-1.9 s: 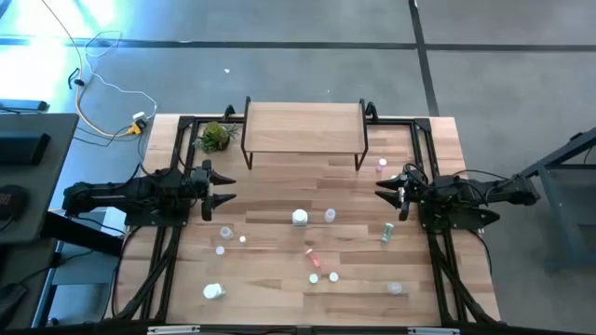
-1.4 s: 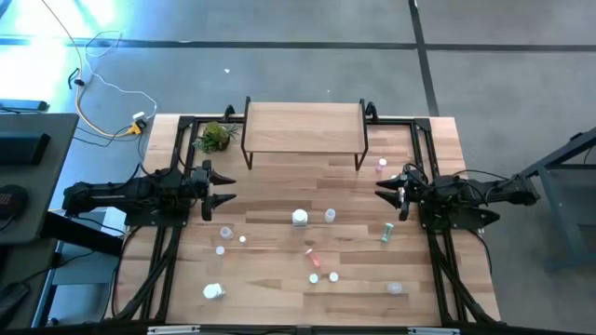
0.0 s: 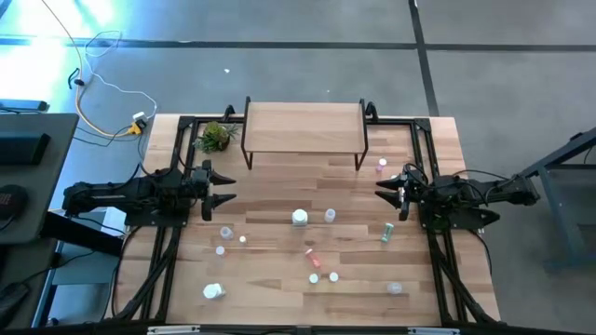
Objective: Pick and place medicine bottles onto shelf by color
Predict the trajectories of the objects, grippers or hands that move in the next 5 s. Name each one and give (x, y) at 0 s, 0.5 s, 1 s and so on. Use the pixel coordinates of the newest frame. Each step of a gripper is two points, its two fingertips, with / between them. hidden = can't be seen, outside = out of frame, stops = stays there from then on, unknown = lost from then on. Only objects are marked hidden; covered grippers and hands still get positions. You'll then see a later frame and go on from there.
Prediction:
robot's right gripper: (374, 192)/(375, 184) (374, 192)/(375, 184) (374, 192)/(375, 184) (375, 189)/(375, 182) (388, 160)/(389, 156) (401, 142)/(403, 139) (407, 134)/(414, 132) (403, 148)/(411, 148) (392, 149)/(400, 149) (392, 143)/(400, 144) (388, 138)/(396, 139)

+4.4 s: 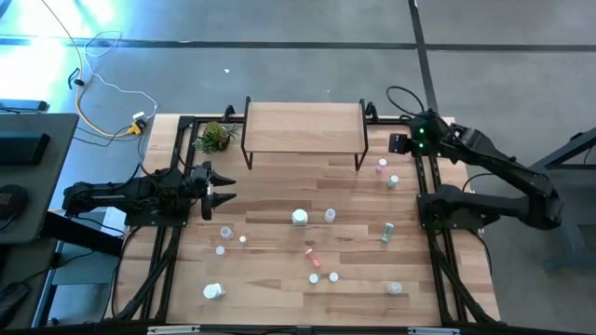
robot's right gripper: (393, 144)/(401, 145) (389, 139)/(397, 140) (386, 144)/(394, 145) (380, 153)/(389, 155) (382, 160)/(390, 162) (379, 159)/(388, 161) (377, 159)/(388, 160) (376, 159)/(387, 161) (384, 156)/(395, 158) (379, 154)/(390, 156) (377, 158)/(388, 160)

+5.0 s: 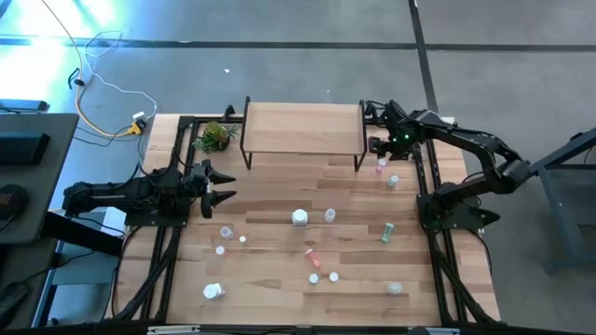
robot's right gripper: (377, 158)/(388, 160) (378, 158)/(388, 160) (378, 160)/(388, 161) (380, 163)/(389, 160) (378, 165)/(386, 159) (378, 166)/(385, 161) (379, 167)/(385, 162) (380, 167)/(383, 164) (386, 171)/(390, 169) (392, 162)/(397, 161) (398, 133)/(403, 131)

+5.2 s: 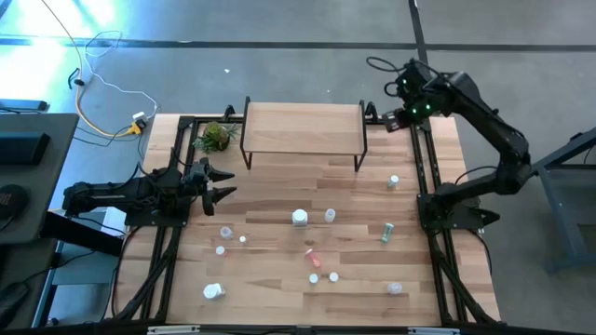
robot's right gripper: (398, 123)/(403, 121) (381, 116)/(386, 114) (355, 132)/(359, 130) (350, 137)/(354, 135) stops

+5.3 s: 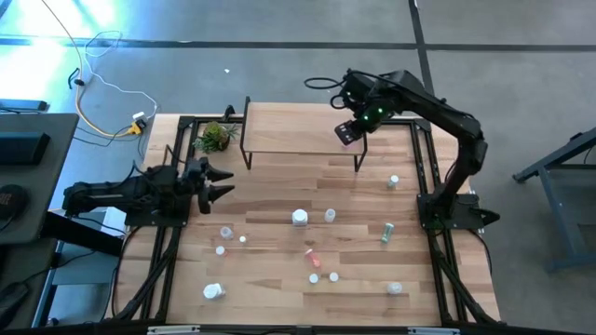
translucent white bottle: (226, 233) (226, 233) (226, 233) (226, 233) (226, 233) (226, 233) (226, 233) (226, 233) hidden (240, 216) (244, 183)
robot's left gripper: (234, 176)/(235, 187) (227, 163)/(227, 177) (229, 172)/(229, 186) (225, 199)/(226, 212) (219, 212)/(221, 226) (217, 219)/(219, 232) (221, 222)/(224, 236) (225, 224)/(228, 237) (227, 228)/(229, 236) (232, 223)/(234, 230) (244, 180)/(247, 188)
robot's right gripper: (350, 137)/(358, 132) (359, 131)/(368, 127) (376, 120)/(385, 116) stops

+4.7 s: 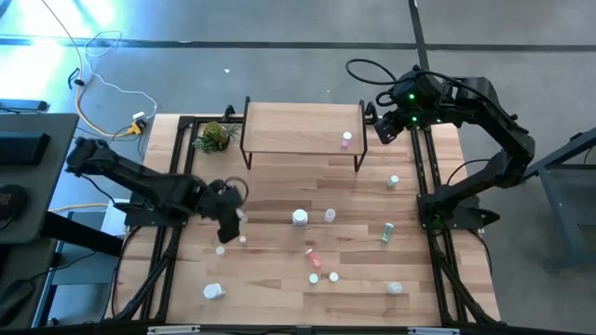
translucent white bottle: (240, 216) (246, 161) (244, 101) hidden hidden hidden hidden hidden hidden (258, 124) (258, 124)
robot's left gripper: (238, 210)/(241, 217) (245, 154)/(249, 162) (242, 95)/(247, 103) (254, 100)/(260, 107) (253, 114)/(258, 120) (256, 119)/(261, 125) (255, 117)/(262, 127) (252, 112)/(260, 124) (243, 106)/(251, 119) (240, 126)/(246, 139) (244, 155)/(250, 168)
robot's right gripper: (379, 123)/(388, 117) (379, 122)/(387, 117) (379, 122)/(387, 117) (380, 119)/(388, 114) (380, 119)/(389, 114) (380, 119)/(389, 114) (379, 122)/(387, 116) (373, 128)/(380, 123) (362, 129)/(369, 122) (340, 142)/(346, 128) (329, 176)/(327, 160)

